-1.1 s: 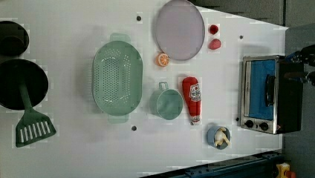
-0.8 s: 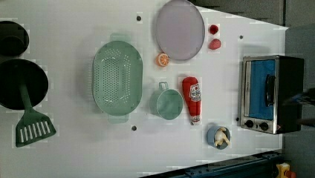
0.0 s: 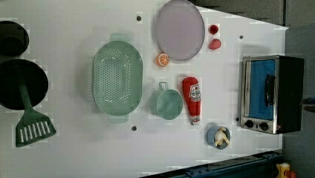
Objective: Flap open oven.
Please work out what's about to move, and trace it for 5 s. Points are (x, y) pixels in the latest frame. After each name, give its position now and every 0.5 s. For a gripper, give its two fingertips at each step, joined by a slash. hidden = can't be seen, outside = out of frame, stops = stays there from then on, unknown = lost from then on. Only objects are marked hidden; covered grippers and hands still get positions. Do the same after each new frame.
blue oven door with black handle: (262, 90) (262, 90) (262, 90) (262, 90) (262, 90) (262, 90) (261, 90) (255, 90) (243, 89) (235, 89) (235, 89)
robot gripper: (300, 102)/(305, 109) (301, 99)/(303, 102) (294, 92)/(294, 95) (283, 92)/(283, 95) (272, 92)/(272, 95) (270, 92)/(270, 94) (267, 91)/(267, 93) (255, 89)/(255, 92) (233, 88)/(233, 90) (225, 87)/(225, 90) (222, 82)/(223, 85)

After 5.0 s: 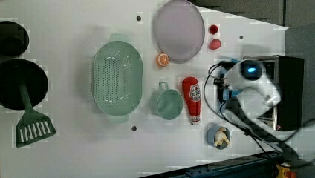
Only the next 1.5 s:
robot gripper: (220, 83)/(221, 86) (235, 74)/(238, 77) (271, 86)/(274, 90) (297, 96)/(300, 100)

